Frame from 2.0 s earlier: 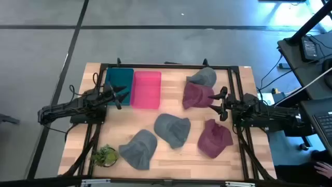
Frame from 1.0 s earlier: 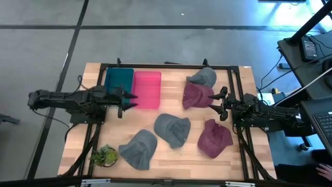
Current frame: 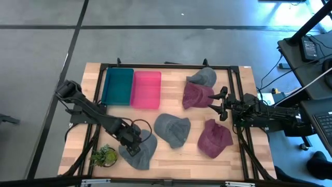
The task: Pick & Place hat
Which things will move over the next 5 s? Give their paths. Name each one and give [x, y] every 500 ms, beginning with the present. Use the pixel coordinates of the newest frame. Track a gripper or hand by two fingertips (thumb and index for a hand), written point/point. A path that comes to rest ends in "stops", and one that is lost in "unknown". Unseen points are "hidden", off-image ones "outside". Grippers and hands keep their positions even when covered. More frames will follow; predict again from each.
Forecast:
gray baseball cap: [139, 150] [139, 150] [139, 149] [145, 133] [155, 116] [159, 112] [158, 112] [158, 110] [159, 114] [160, 119] [160, 122]
robot's left gripper: [130, 144]/[134, 149] [130, 143]/[133, 147] [131, 144]/[131, 144] [137, 125]/[137, 125] [153, 107]/[153, 107] [159, 108]/[159, 108] [161, 109]/[161, 109] [161, 111]/[160, 111] [159, 108]/[156, 110] [149, 111]/[146, 118] [157, 110]/[156, 116]
robot's right gripper: [208, 105]/[208, 98] [208, 105]/[208, 98] [208, 105]/[208, 97] [207, 105]/[207, 98] [200, 105]/[199, 99] [179, 113]/[178, 107] [168, 117]/[167, 112] [168, 117]/[168, 116] [169, 117]/[169, 116] [175, 128]/[175, 128] [173, 127]/[173, 127]

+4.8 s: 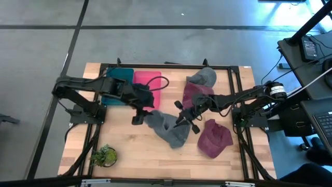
gray baseball cap: [161, 122] [159, 122] [158, 122] [157, 122] [153, 114] [141, 88] [130, 85] [121, 89] [119, 88] [119, 86] [120, 84]
robot's left gripper: [154, 108]/[153, 115] [161, 111]/[160, 117] [164, 115]/[161, 122] [160, 118]/[159, 118] [153, 110]/[153, 111] [135, 80]/[135, 81] [129, 71]/[129, 71] [116, 82]/[116, 82] [119, 79]/[119, 80] [121, 75]/[121, 76] [126, 72]/[126, 73]
robot's right gripper: [173, 127]/[173, 127] [173, 127]/[173, 127] [173, 127]/[173, 126] [173, 127]/[173, 126] [174, 122]/[172, 116] [181, 108]/[181, 101] stops

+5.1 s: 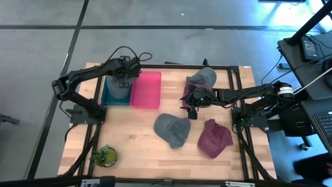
maroon baseball cap: [198, 96] [198, 96] [198, 96] [198, 96] [198, 96] [198, 96] [198, 96] [198, 96] [198, 96] [198, 96] [195, 89]
human hand: [327, 164]/[328, 169] [324, 170]/[325, 176] [321, 170]/[321, 175] [319, 169]/[316, 175] [317, 169]/[311, 175] [316, 170]/[311, 176] stops
robot's left gripper: [126, 72]/[126, 73] [122, 71]/[122, 72] [120, 67]/[120, 71] [115, 65]/[117, 70] [143, 68]/[145, 73] [156, 79]/[157, 84] [157, 85]/[157, 90] stops
robot's right gripper: [180, 107]/[180, 100] [180, 107]/[180, 100] [180, 107]/[180, 100] [181, 108]/[181, 100] [182, 108]/[183, 101] [184, 106]/[186, 99] [192, 91]/[197, 87] [194, 90]/[198, 85] [193, 90]/[198, 85] [195, 87]/[196, 87] [193, 78]/[193, 78]

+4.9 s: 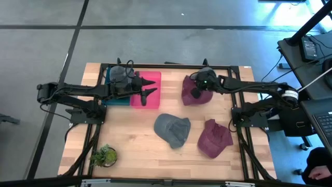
maroon baseball cap: [197, 91] [186, 83] [180, 88] [175, 91] [173, 93] [170, 93] [163, 91] [157, 86] [151, 85] [146, 90] [148, 88]
robot's left gripper: [156, 83]/[158, 88] [164, 85]/[166, 90] [165, 85]/[167, 90] [164, 84]/[167, 89] [166, 87]/[167, 89] [166, 89]/[167, 89] [170, 89]/[170, 89] [163, 87]/[163, 88] [151, 84]/[151, 84] [150, 88]/[150, 88] [150, 81]/[150, 81]
robot's right gripper: [194, 82]/[194, 82] [188, 70]/[188, 70] [182, 78]/[182, 78] [176, 81]/[176, 81] [175, 82]/[175, 82] [174, 87]/[174, 86] [184, 90]/[188, 83] [188, 95]/[191, 89] [188, 95]/[191, 88] [188, 95]/[191, 89] [189, 98]/[192, 91]

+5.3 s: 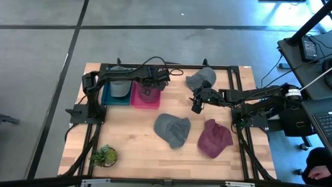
robot's left gripper: [154, 80]/[154, 80] [156, 78]/[156, 78] [155, 74]/[154, 76] [155, 72]/[155, 77] [162, 77]/[164, 82] [165, 93]/[165, 99] [165, 95]/[165, 100] stops
robot's right gripper: [189, 97]/[192, 91] [189, 97]/[192, 90] [189, 97]/[192, 90] [190, 97]/[193, 91] [189, 99]/[192, 92] [188, 98]/[191, 92] [187, 107]/[189, 101] [187, 118]/[189, 111] [192, 125]/[193, 119] [210, 130]/[213, 127] [217, 134]/[221, 131]

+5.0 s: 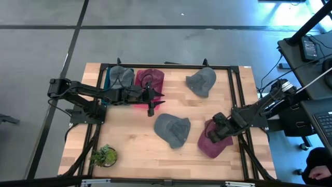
maroon baseball cap: [214, 139] [214, 139] [214, 139] [214, 139] [208, 134] [199, 127] [190, 116] [187, 106] [182, 103] [172, 98] [162, 92]
robot's left gripper: [165, 96]/[166, 101] [165, 96]/[166, 101] [165, 96]/[166, 101] [165, 96]/[166, 101] [165, 96]/[166, 101] [166, 97]/[166, 102] [175, 95]/[176, 101] [182, 93]/[183, 98] [183, 96]/[183, 101] [182, 99]/[182, 99] [171, 91]/[171, 91]
robot's right gripper: [217, 134]/[221, 131] [215, 130]/[221, 125] [220, 133]/[226, 129] [219, 133]/[223, 130] [216, 127]/[216, 126] [205, 117]/[205, 117] [194, 106]/[194, 106] [190, 99]/[190, 99] [184, 97]/[184, 97] [183, 99]/[183, 98] [194, 101]/[198, 95]

